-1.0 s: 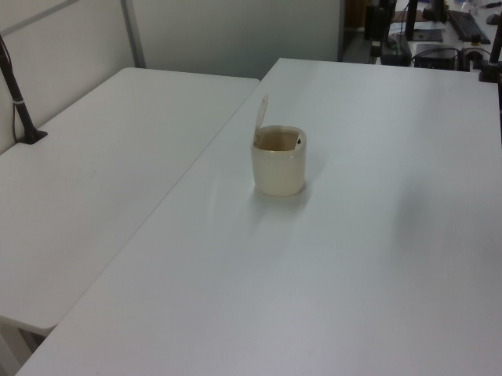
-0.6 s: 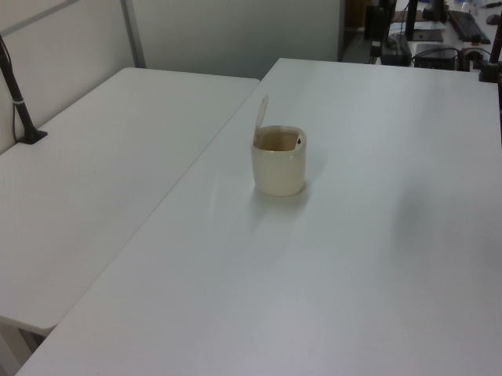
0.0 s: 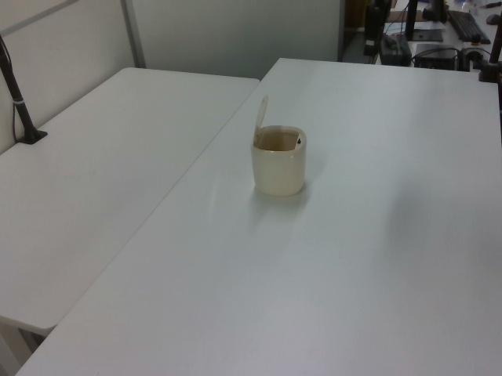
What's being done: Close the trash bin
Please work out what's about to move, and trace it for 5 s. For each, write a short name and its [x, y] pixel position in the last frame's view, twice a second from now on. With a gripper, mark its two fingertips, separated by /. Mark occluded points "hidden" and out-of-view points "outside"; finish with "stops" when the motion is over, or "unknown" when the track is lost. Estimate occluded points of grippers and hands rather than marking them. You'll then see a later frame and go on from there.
cream trash bin lid: [261, 117] [261, 117] [261, 117] [261, 117] [261, 117] [261, 117] [263, 121] [272, 127] [278, 136] stops
gripper: [377, 41]/[369, 55] [350, 53]/[330, 64] [302, 57]/[286, 58] [262, 60]/[262, 60] [253, 83]/[253, 83] [252, 93]/[252, 93] [257, 108]/[257, 108] [277, 118]/[277, 118] [286, 133]/[286, 133] [287, 139]/[287, 139] [292, 133]/[292, 133]

